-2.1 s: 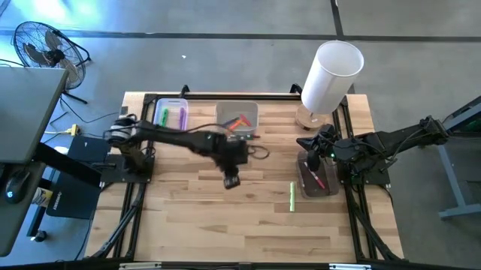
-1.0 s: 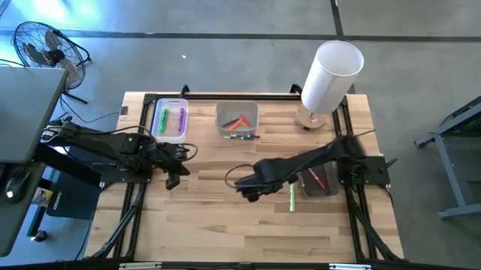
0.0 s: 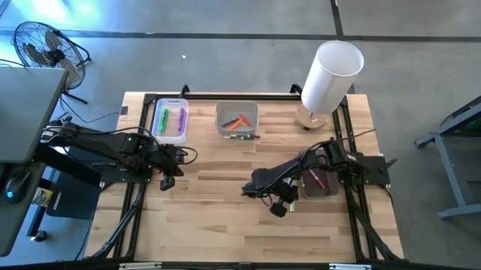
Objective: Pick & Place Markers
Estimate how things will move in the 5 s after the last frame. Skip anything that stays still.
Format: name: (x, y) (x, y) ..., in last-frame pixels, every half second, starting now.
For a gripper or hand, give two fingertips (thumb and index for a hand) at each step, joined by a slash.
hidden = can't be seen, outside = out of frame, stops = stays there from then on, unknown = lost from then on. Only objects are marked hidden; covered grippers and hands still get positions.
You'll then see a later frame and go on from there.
light green highlighter: (292, 197) (275, 196) (258, 195) (239, 196) (224, 195) (210, 195) (200, 195) (193, 195) (192, 196) (196, 190) (201, 174)
robot's left gripper: (183, 175)/(183, 175) (183, 175)/(183, 175) (185, 175)/(185, 175) (184, 175)/(184, 175) (185, 174)/(185, 174) (199, 158)/(202, 164) (194, 166)/(201, 169) (191, 186)/(199, 188) (188, 192)/(196, 193) (192, 193)/(194, 194) (204, 174)/(207, 175)
robot's right gripper: (299, 199)/(299, 199) (291, 198)/(291, 198) (270, 180)/(270, 180) (237, 181)/(242, 178) (241, 180)/(246, 176) (247, 166)/(247, 165) (251, 160)/(251, 160) (254, 164)/(254, 164) (252, 166)/(252, 166) (253, 168)/(253, 168) (260, 174)/(260, 174)

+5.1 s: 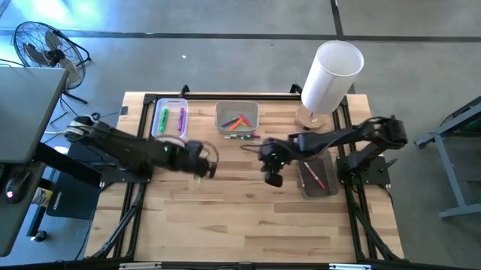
light green highlighter: (201, 170) (188, 125) (170, 114) (168, 118) stops
white pen with green cap: (239, 137) (239, 137) (239, 137) (239, 137) (239, 137) (239, 137) (239, 137) (239, 137) (239, 137) hidden (237, 194)
robot's left gripper: (205, 165)/(207, 166) (191, 119)/(193, 119) (172, 108)/(174, 109) (169, 104)/(178, 106) (192, 112)/(192, 112) (212, 158)/(212, 158) (208, 176)/(208, 176) (193, 174)/(193, 174) (185, 169)/(185, 169) stops
robot's right gripper: (261, 172)/(261, 172) (258, 160)/(258, 160) (256, 145)/(256, 145) (257, 141)/(257, 141) (256, 143)/(256, 143) (256, 149)/(256, 149) (254, 157)/(254, 156) (235, 146)/(235, 146) (234, 135)/(234, 135) (237, 137)/(237, 137) (235, 157)/(235, 157)

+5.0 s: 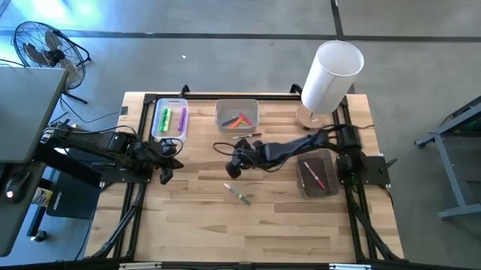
white pen with green cap: (237, 194) (217, 212) (197, 227) (179, 234) (164, 238) (151, 238) (149, 238) (161, 233) stops
robot's left gripper: (183, 166)/(183, 166) (186, 176)/(186, 176) (186, 197)/(186, 197) (176, 212)/(177, 212) (166, 221)/(169, 222) (151, 220)/(157, 222) (157, 223)/(158, 223) (174, 213)/(174, 213) (191, 197)/(191, 197) (221, 173)/(221, 173) (223, 170)/(223, 170)
robot's right gripper: (235, 157)/(235, 157) (255, 172)/(255, 172) (271, 179)/(271, 179) (273, 182)/(273, 182) (273, 182)/(273, 182) (273, 182)/(273, 182) (272, 182)/(272, 182) (272, 182)/(272, 182) (271, 188)/(271, 188) (266, 185)/(266, 185) (251, 180)/(255, 175)

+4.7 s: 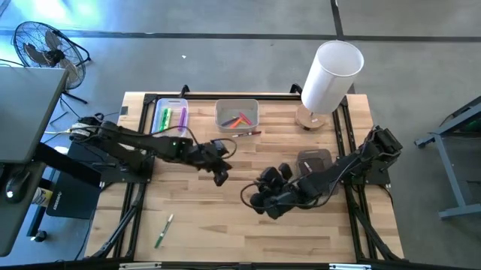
white pen with green cap: (164, 231) (164, 231) (164, 231) hidden hidden hidden hidden hidden (232, 164) (224, 166) (214, 169)
robot's left gripper: (232, 168)/(232, 168) (206, 178)/(206, 178) (175, 204)/(177, 206) (160, 216)/(168, 222) (162, 226)/(169, 230) (165, 226)/(166, 226) (180, 216)/(181, 216) (208, 187)/(209, 187) (235, 163)/(235, 164) (239, 158)/(239, 158) (224, 161)/(224, 161)
robot's right gripper: (256, 182)/(258, 180) (256, 180)/(259, 177) (259, 183)/(259, 182) (259, 183)/(259, 183) (258, 184)/(258, 184) (258, 184)/(258, 184) (259, 188)/(259, 188) (240, 198)/(242, 193) (227, 187)/(230, 178) (223, 165)/(227, 158) (229, 180)/(232, 174)

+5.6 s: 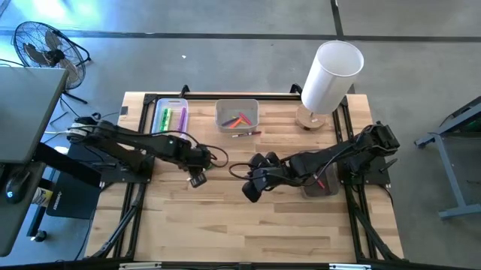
white pen with green cap: (202, 172) (201, 171) (200, 170) (213, 170) (235, 171) (247, 170) (250, 165) (251, 156) (252, 154) (252, 154) hidden
hand on the left: outside outside outside outside outside outside outside outside outside (464, 19)/(459, 22) (463, 42)/(458, 45)
robot's left gripper: (199, 166)/(200, 170) (195, 165)/(199, 172) (197, 174)/(198, 175) (211, 173)/(211, 174) (238, 173)/(238, 173) (248, 172)/(248, 173) (251, 171)/(250, 171) (252, 160)/(252, 161) (253, 156)/(253, 156) stops
robot's right gripper: (246, 178)/(248, 176) (246, 178)/(247, 176) (245, 179)/(245, 178) (249, 184)/(250, 183) (259, 179)/(261, 177) (245, 172)/(250, 166) (242, 165)/(247, 161) (250, 162)/(254, 159) (254, 155)/(258, 151) (250, 145)/(254, 141) (251, 143)/(252, 142)

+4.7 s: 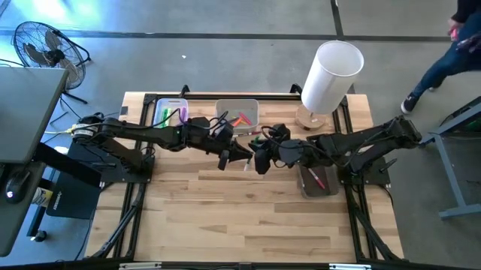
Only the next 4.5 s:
white pen with green cap: (252, 154) hidden hidden (316, 178) (311, 178) (306, 178) stops
hand on the left: (455, 30)/(449, 34) (469, 49)/(464, 52) (464, 49)/(459, 52) (461, 49)/(455, 52) (458, 40)/(453, 43) (455, 30)/(450, 34) (435, 25)/(430, 29) (410, 17)/(406, 21) (385, 9)/(380, 12) (348, 6)/(343, 9)
hand on the right: outside outside outside outside outside outside (469, 63)/(470, 67) (437, 59)/(438, 64) (400, 55)/(401, 60) (374, 53)/(375, 58)
robot's left gripper: (253, 156)/(253, 157) (248, 149)/(247, 154) (236, 147)/(236, 152) (235, 146)/(235, 151) (238, 141)/(240, 148) (242, 141)/(245, 149) (244, 144)/(247, 146) (245, 138)/(245, 138) (243, 137)/(243, 137) (242, 134)/(242, 134)
robot's right gripper: (250, 144)/(252, 142) (258, 147)/(260, 147) (299, 160)/(300, 160) (312, 169)/(313, 168) (312, 165)/(315, 164) (310, 152)/(316, 149) (309, 148)/(314, 145) stops

